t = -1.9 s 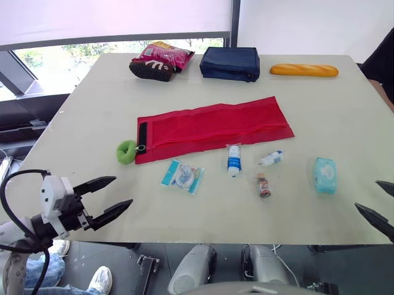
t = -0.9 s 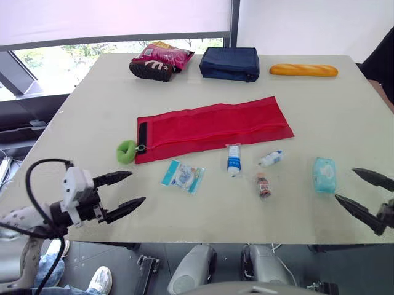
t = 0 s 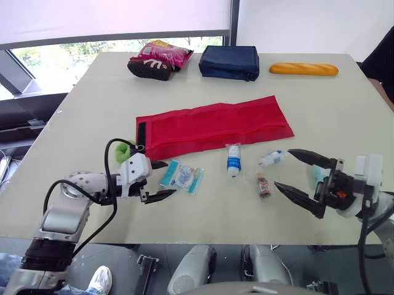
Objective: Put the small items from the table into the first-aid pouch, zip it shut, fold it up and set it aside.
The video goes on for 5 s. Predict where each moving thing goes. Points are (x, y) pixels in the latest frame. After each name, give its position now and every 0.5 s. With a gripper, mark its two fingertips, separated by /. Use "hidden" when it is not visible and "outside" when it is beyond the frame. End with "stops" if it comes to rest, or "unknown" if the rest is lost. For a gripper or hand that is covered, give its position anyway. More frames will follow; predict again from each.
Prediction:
clear packet with teal edges: (183, 177) (185, 178) (187, 178) (195, 171) (205, 164) (215, 167) (216, 170) (223, 169) (246, 156) (252, 157) (252, 157)
left gripper: (169, 165)/(177, 190) (173, 169)/(178, 184) (178, 174)/(178, 178) (187, 167)/(187, 169) (199, 160)/(199, 163) (211, 162)/(211, 164) (206, 159)/(207, 164) (187, 137)/(190, 157) (142, 126)/(156, 146) (152, 130)/(169, 147) (152, 133)/(166, 147)
right gripper: (288, 151)/(274, 182) (284, 147)/(270, 179) (280, 144)/(266, 176) (256, 149)/(244, 179) (232, 157)/(222, 182) (225, 166)/(215, 182) (222, 175)/(219, 178) (228, 174)/(226, 176) (249, 160)/(247, 162) (253, 160)/(251, 162) (253, 160)/(251, 162)

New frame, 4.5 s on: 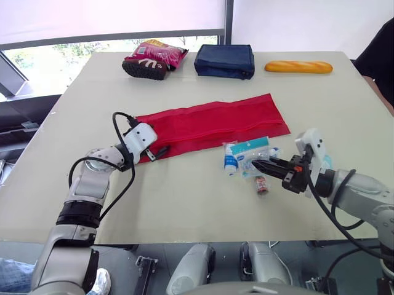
red first-aid pouch: (210, 127) (210, 127) (210, 128) (216, 128) (237, 130) (242, 132) (239, 133) (239, 132) (237, 130) (229, 125) (222, 119)
clear packet with teal edges: (252, 157) (252, 157) (251, 157) (249, 158) (231, 161) (211, 160) (204, 164) (204, 165) (203, 163) (202, 152) (201, 140)
white bottle with blue label: (231, 159) (231, 159) (231, 159) (231, 159) (233, 163) (233, 166) hidden (233, 167) (231, 167) (229, 166) (228, 165)
left gripper: (152, 130)/(169, 147) (152, 133)/(166, 147) (153, 136)/(163, 147) (160, 140)/(166, 146) (187, 145)/(190, 148) (194, 147)/(196, 150) (195, 147)/(197, 149) (197, 147)/(200, 149) (199, 148)/(201, 151) (200, 149)/(202, 152) (203, 144)/(205, 147)
right gripper: (253, 160)/(251, 162) (253, 160)/(251, 162) (253, 160)/(251, 161) (250, 161)/(249, 162) (233, 163)/(231, 165) (213, 162)/(212, 164) (207, 165)/(206, 167) (206, 166)/(205, 168) (204, 162)/(203, 164) (203, 149)/(202, 151) (205, 139)/(204, 141)

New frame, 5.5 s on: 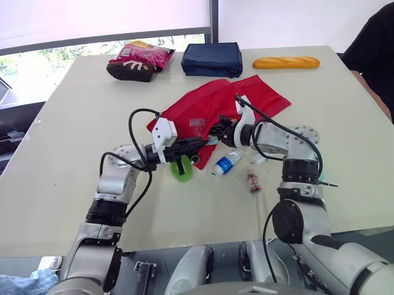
red first-aid pouch: (215, 112) (219, 114) (221, 118) (219, 120) (214, 120) (214, 122) (213, 124) (212, 125) (201, 140) (186, 143) (179, 143)
clear packet with teal edges: (200, 129) (197, 128) (195, 132) (190, 134) (184, 135) (183, 137) (180, 137) (180, 140) (151, 159) (127, 153) hidden
left gripper: (206, 139)/(208, 142) (207, 135)/(210, 138) (205, 139)/(207, 142) (201, 140)/(203, 142) (195, 138)/(197, 140) (195, 142)/(196, 144) (194, 144)/(195, 146) (194, 147)/(196, 150) (162, 167)/(164, 170) (132, 159)/(134, 164) (138, 149)/(141, 161)
right gripper: (207, 128)/(206, 131) (204, 126)/(203, 129) (203, 131)/(202, 135) (206, 137)/(205, 140) (210, 141)/(209, 143) (200, 142)/(199, 145) (190, 142)/(189, 144) (195, 141)/(194, 143) (250, 143)/(249, 145) (291, 140)/(277, 162) (291, 135)/(275, 163)

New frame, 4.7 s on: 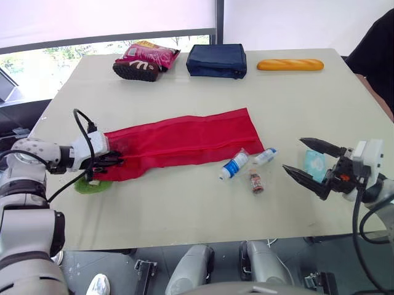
red first-aid pouch: (179, 143) (179, 143) (179, 143) (179, 143) (186, 143) (192, 142) (192, 142) (192, 142) (193, 142) (199, 142) (206, 141)
white bottle with blue label: (234, 165) (235, 165) (235, 165) (235, 165) (235, 166) (235, 166) (235, 166) (235, 167) (230, 159) (221, 152) (211, 146)
left gripper: (122, 154)/(124, 161) (149, 145)/(152, 161) (177, 135)/(180, 160) (169, 139)/(172, 152) (176, 143)/(179, 150) (185, 146)/(187, 150) (185, 147)/(187, 150) (185, 147)/(187, 150) (186, 146)/(189, 149) (192, 145)/(195, 148) (200, 143)/(201, 146)
right gripper: (299, 139)/(283, 165) (286, 133)/(270, 162) (272, 127)/(257, 159) (274, 126)/(257, 158) (275, 136)/(259, 167) (270, 145)/(259, 175) (243, 141)/(249, 169) (235, 151)/(242, 169) (238, 151)/(240, 160) (228, 149)/(228, 154) (214, 147)/(214, 151)

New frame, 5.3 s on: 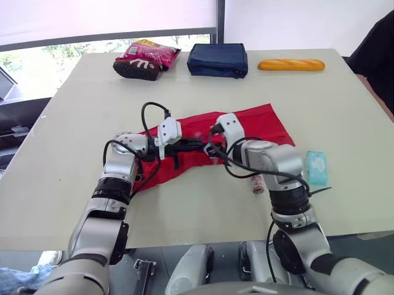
red first-aid pouch: (210, 141) (215, 141) (217, 140) (215, 140) (217, 142) (217, 143) (218, 143) (218, 144) (215, 144) (212, 144) (214, 142)
white bottle with blue label: (206, 142) (216, 137) (210, 136) (209, 134) (208, 137) (208, 137) (209, 137) (210, 137) (207, 137) (203, 136) (206, 135)
right gripper: (206, 146)/(206, 149) (218, 143)/(217, 146) (211, 142)/(210, 145) (207, 140)/(203, 146) (210, 141)/(199, 153) (211, 144)/(204, 153) (212, 147)/(208, 152) (228, 150)/(225, 155) (300, 159)/(289, 173) (382, 184)/(363, 213) (342, 167)/(330, 196)

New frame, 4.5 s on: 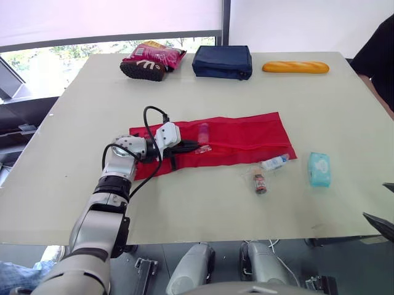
red first-aid pouch: (212, 144) (214, 142) (217, 140) (218, 139) (219, 139) (223, 139) (229, 139) (236, 141) (239, 141) (241, 141) (242, 142)
white bottle with blue label: (203, 136) (206, 135) (209, 133) (211, 132) (212, 132) (216, 132) (222, 131) (227, 133) (226, 133) (227, 135) (229, 135)
small white bottle with blue tip: (275, 162) (275, 162) (275, 162) (274, 162) (260, 160) (238, 154) (234, 147) (238, 134) (237, 132) (238, 132) (240, 134)
left gripper: (199, 144)/(201, 147) (203, 142)/(205, 144) (206, 139)/(208, 142) (207, 138)/(209, 141) (209, 139)/(211, 141) (214, 140)/(216, 142) (223, 139)/(224, 141) (232, 142)/(234, 144) (235, 141)/(237, 143) stops
right gripper: (382, 184)/(363, 213) (342, 167)/(330, 196) (302, 151)/(297, 178) (282, 151)/(282, 170) (268, 159)/(268, 166) (245, 158)/(243, 163) (238, 152)/(237, 155) (239, 141)/(239, 144) (237, 139)/(237, 142) (241, 140)/(239, 145) (251, 144)/(237, 155)

